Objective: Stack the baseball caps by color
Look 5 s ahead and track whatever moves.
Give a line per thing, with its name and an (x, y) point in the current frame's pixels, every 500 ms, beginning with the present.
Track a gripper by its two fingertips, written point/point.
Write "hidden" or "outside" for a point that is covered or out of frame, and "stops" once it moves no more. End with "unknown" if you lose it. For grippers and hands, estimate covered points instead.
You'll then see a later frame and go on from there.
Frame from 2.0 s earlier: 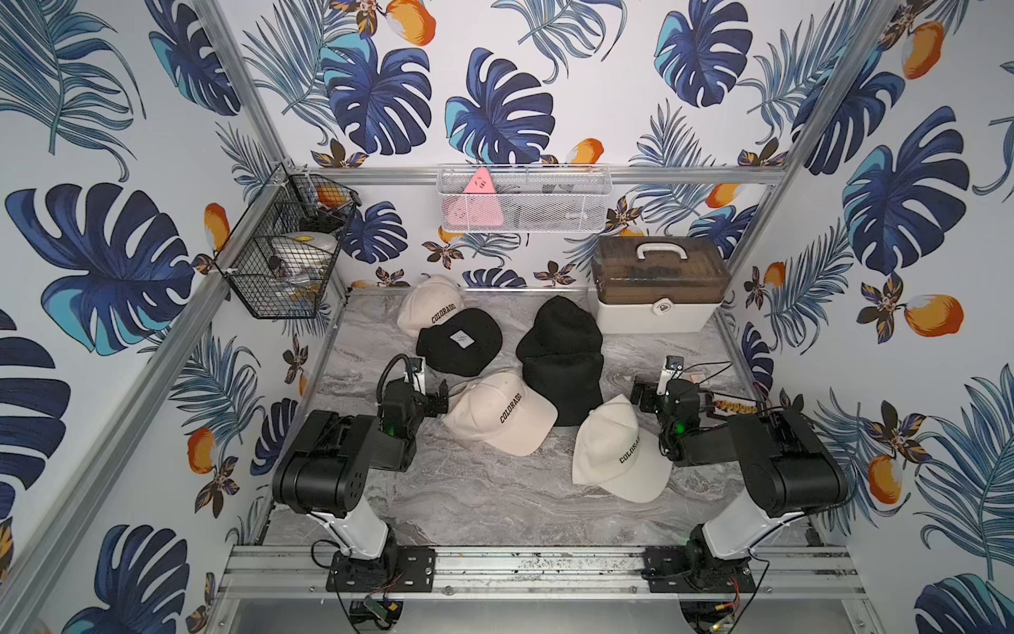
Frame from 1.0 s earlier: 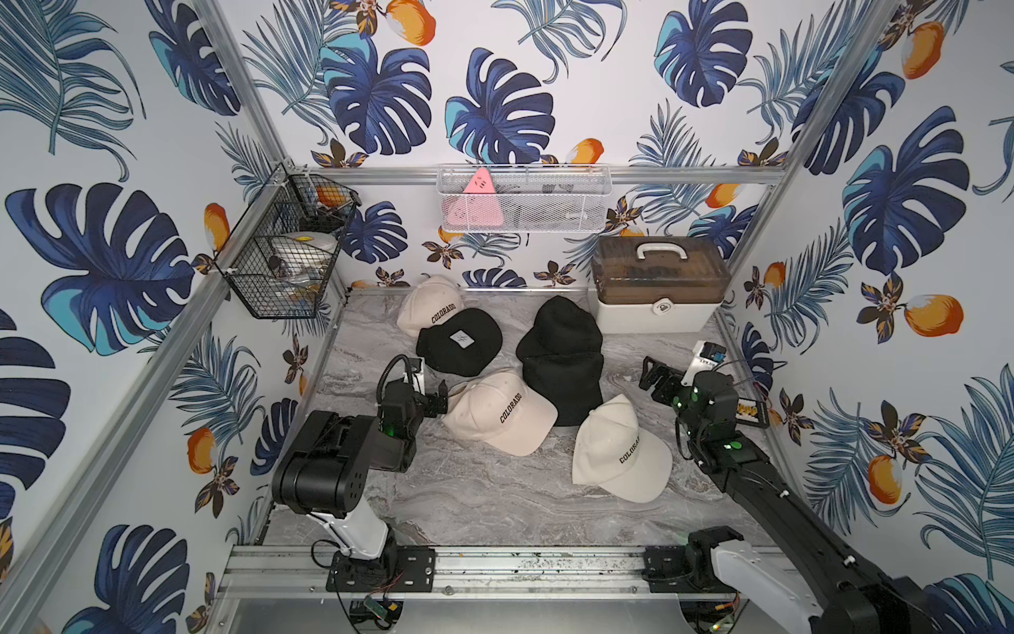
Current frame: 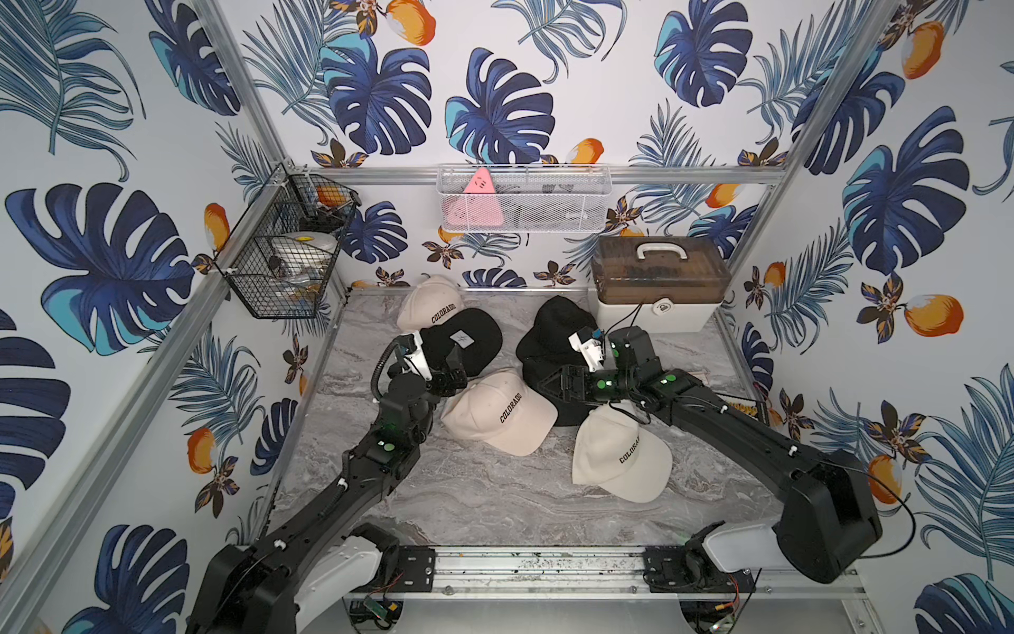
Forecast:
beige Colorado cap: (501, 412) (501, 412) (499, 420) (496, 429) (496, 437) (496, 445) (496, 452) stops
robot's left gripper: (418, 354)/(459, 349) (439, 430)/(459, 405) (454, 449)/(462, 416) (443, 438)/(451, 409) (439, 437)/(459, 413) (452, 431)/(468, 407) (453, 430)/(467, 408) (437, 415)/(459, 393) (493, 420)/(519, 410) (575, 444)/(606, 446) (582, 439)/(614, 444)
robot's right gripper: (539, 386)/(562, 390) (502, 361)/(525, 364) (486, 373)/(509, 376) (485, 418)/(511, 420) (487, 369)/(515, 366) (493, 394)/(505, 395) (506, 423)/(520, 426) (526, 382)/(548, 385) (613, 344)/(631, 358) (635, 362)/(645, 383) (638, 369)/(648, 390)

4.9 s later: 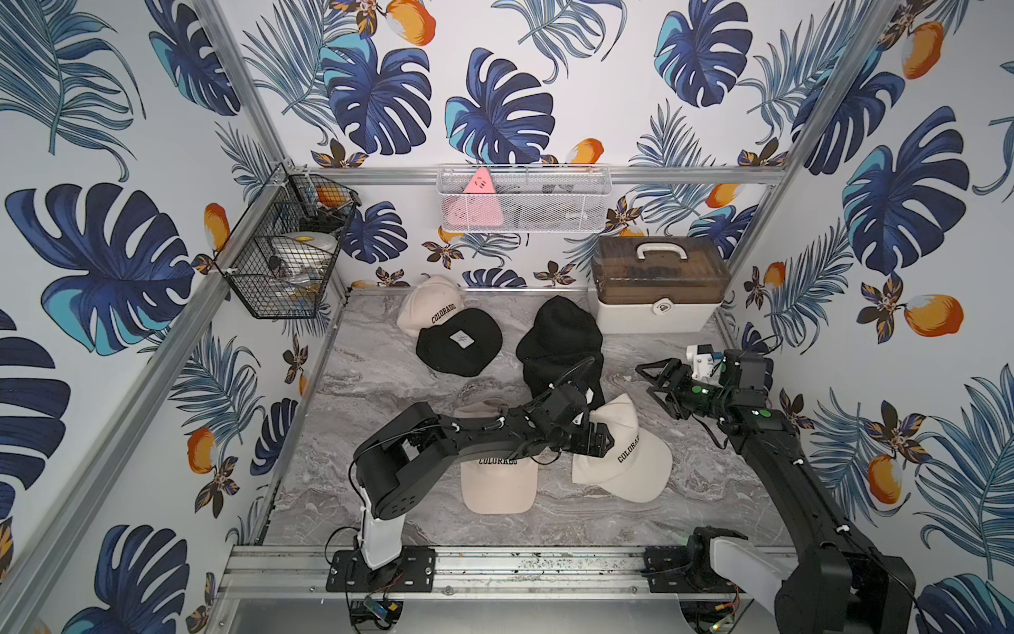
cream Colorado cap: (619, 450) (619, 450) (624, 452) (613, 441) (594, 425) (597, 423) (593, 422) (593, 411) (588, 402) (553, 413) (504, 425)
robot's left gripper: (582, 438)/(613, 443) (567, 420)/(599, 425) (585, 429)/(601, 427) (599, 418)/(600, 418) (586, 392)/(587, 392) (573, 391)/(574, 391) (564, 393)/(565, 393) (567, 387)/(568, 387) (571, 358)/(572, 358) (534, 367)/(536, 367) (501, 376)/(502, 376)
robot's right gripper: (638, 368)/(647, 388) (638, 368)/(648, 389) (638, 371)/(647, 392) (637, 372)/(649, 396) (632, 397)/(650, 426) (627, 422)/(639, 455) (625, 421)/(634, 452) (631, 429)/(631, 430) (641, 411)/(641, 412) (594, 449)/(594, 451) (523, 477)/(524, 478)

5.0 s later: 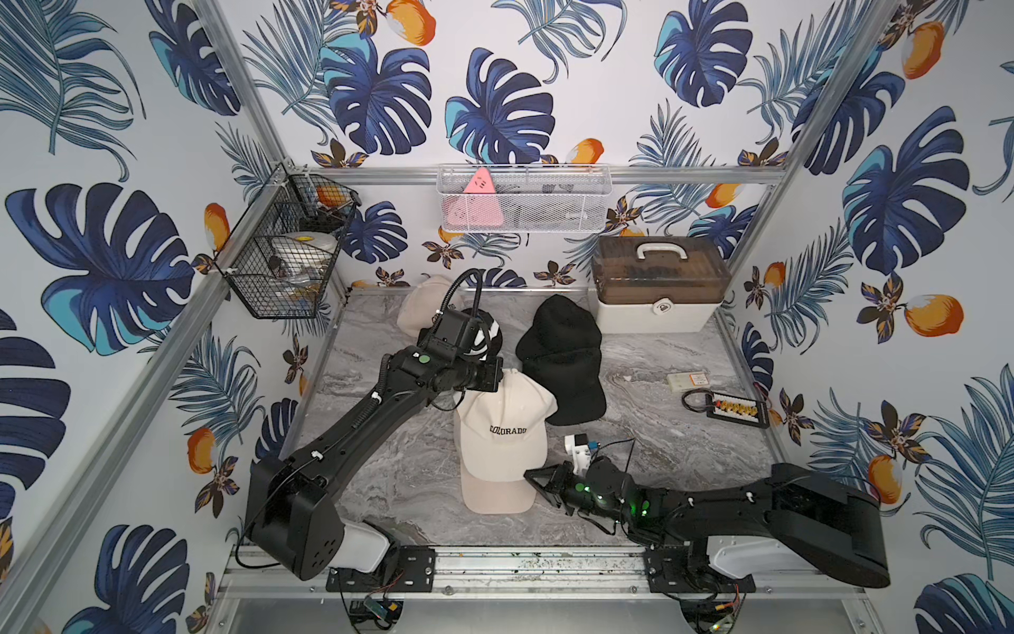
cream Colorado cap: (504, 425) (504, 431) (505, 431) (507, 430) (509, 430) (509, 429) (503, 424) (499, 436) (489, 450) stops
robot's left gripper: (501, 375)/(503, 375) (487, 381)/(497, 382) (471, 376)/(504, 376) (472, 407)/(502, 400) (477, 413)/(506, 405) (488, 413)/(494, 411) (487, 401)/(488, 401) (474, 420)/(476, 419) (452, 431)/(463, 428) (440, 426)/(464, 419) (443, 417)/(467, 410)
robot's right gripper: (525, 476)/(526, 477) (510, 479)/(526, 495) (541, 460)/(578, 466) (548, 372)/(578, 379) (526, 387)/(545, 391) (531, 401)/(536, 402) (537, 395)/(538, 395) (525, 420)/(526, 420) (527, 434)/(534, 434) (526, 423)/(544, 425) (506, 436)/(522, 433)

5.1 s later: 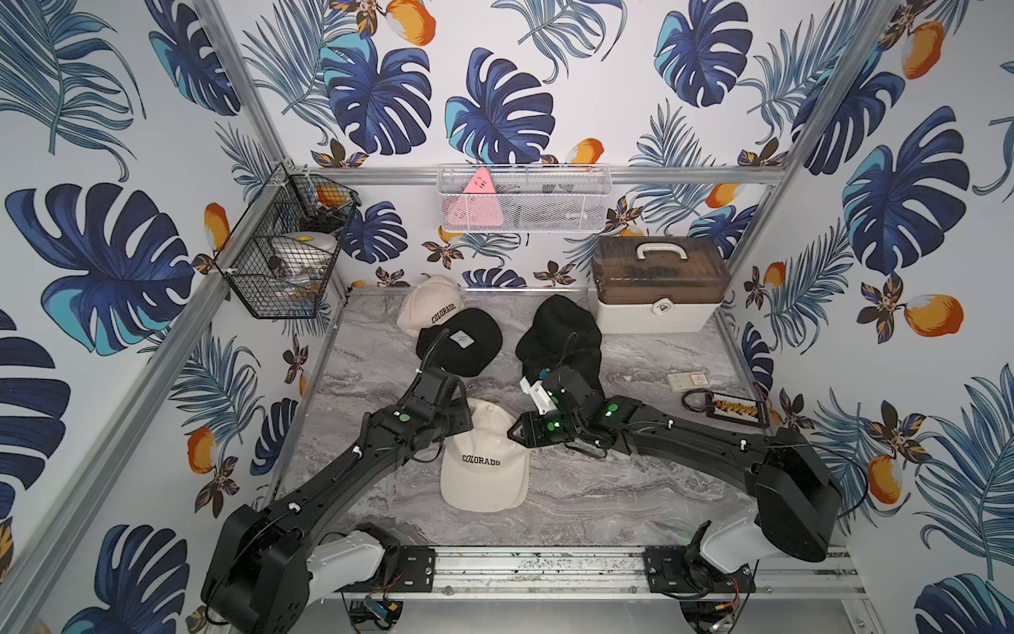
robot's left gripper: (448, 419)/(470, 413) (465, 423)/(466, 423) (467, 414)/(468, 413) (466, 420)/(467, 419) (464, 427)/(465, 427) (451, 417)/(462, 412) (452, 416)/(464, 412) (450, 421)/(465, 415) (437, 358)/(453, 351) (421, 320)/(433, 312) (403, 307)/(426, 293)
robot's right gripper: (508, 435)/(520, 433) (510, 432)/(511, 432) (514, 411)/(516, 411) (515, 421)/(516, 421) (513, 425)/(516, 425) (510, 412)/(526, 411) (504, 410)/(522, 409) (504, 411)/(522, 410) (516, 381)/(542, 382) (534, 366)/(559, 370) (530, 368)/(555, 374)

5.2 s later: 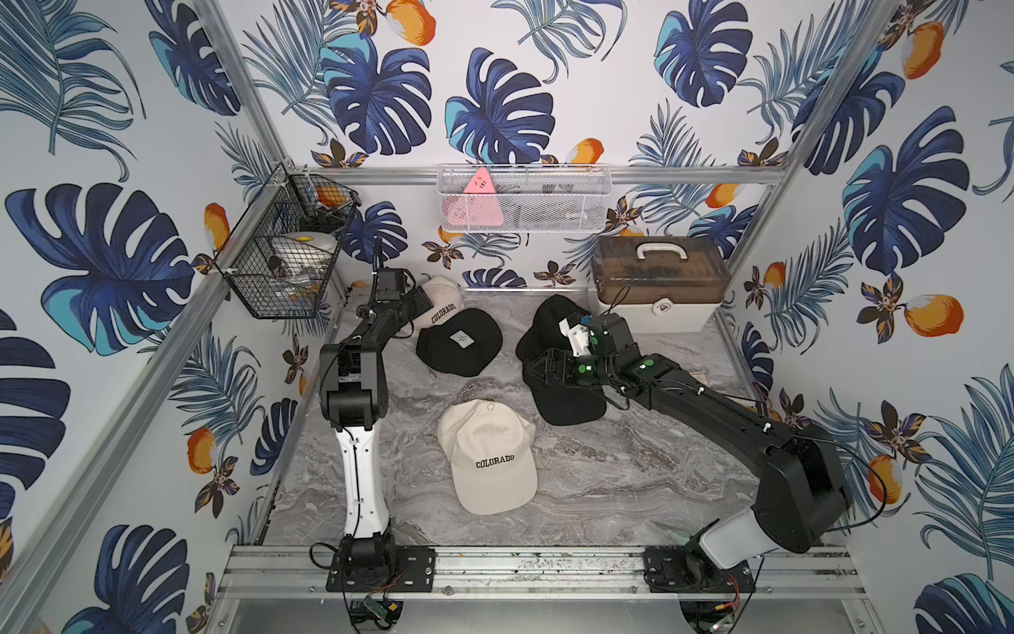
beige Colorado cap: (436, 309) (445, 295) (445, 272) (463, 261) (517, 302) (526, 338) (522, 364) (511, 389) (489, 425) (487, 438) (488, 445)
black cap with white label: (459, 342) (465, 344) (472, 348) (505, 372) stops
robot's left gripper: (410, 309)/(428, 298) (430, 290)/(431, 289) (433, 251)/(434, 250) (444, 232)/(445, 231) (493, 274)/(493, 273) (505, 307)/(505, 306) (506, 337)/(506, 336) (494, 356)/(495, 356) (467, 403)/(469, 402) (464, 415)/(466, 415) (452, 423)/(464, 418)
robot's right gripper: (528, 368)/(552, 373) (541, 360)/(565, 367) (570, 351)/(591, 363) (567, 339)/(577, 355) (557, 328)/(552, 349) (559, 327)/(550, 346) (567, 333)/(562, 340) (559, 355)/(558, 356) (519, 396)/(520, 396) (520, 408)/(521, 409) (517, 413)/(525, 416)

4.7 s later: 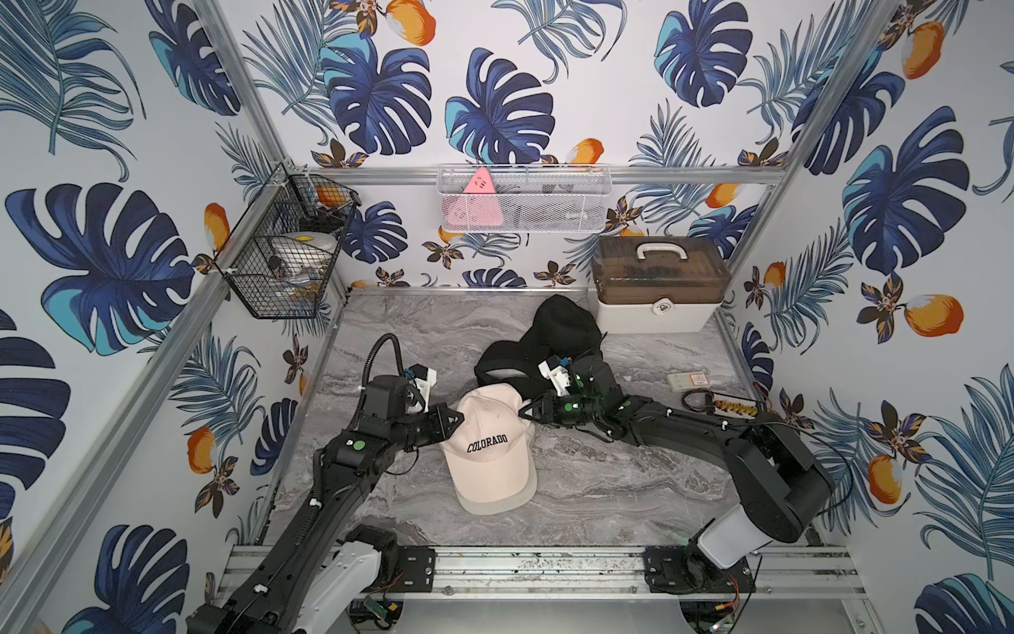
beige Colorado cap: (488, 442) (488, 447) (488, 453) (487, 458) (487, 462) stops
robot's left gripper: (462, 418)/(464, 417) (441, 423)/(466, 413) (428, 420)/(454, 407) (436, 427)/(456, 414) (434, 442)/(450, 429) (429, 434)/(449, 421) (439, 438)/(453, 428) (441, 433)/(458, 422) (430, 405)/(455, 391) (486, 365)/(509, 357) (555, 374)/(580, 384)
robot's right gripper: (520, 413)/(521, 413) (517, 412)/(532, 417) (527, 401)/(554, 405) (510, 408)/(534, 407) (512, 417)/(537, 417) (501, 407)/(525, 403) (508, 427)/(528, 427) (513, 423)/(536, 426) (531, 386)/(565, 390) (595, 347)/(621, 366) (597, 355)/(618, 378)

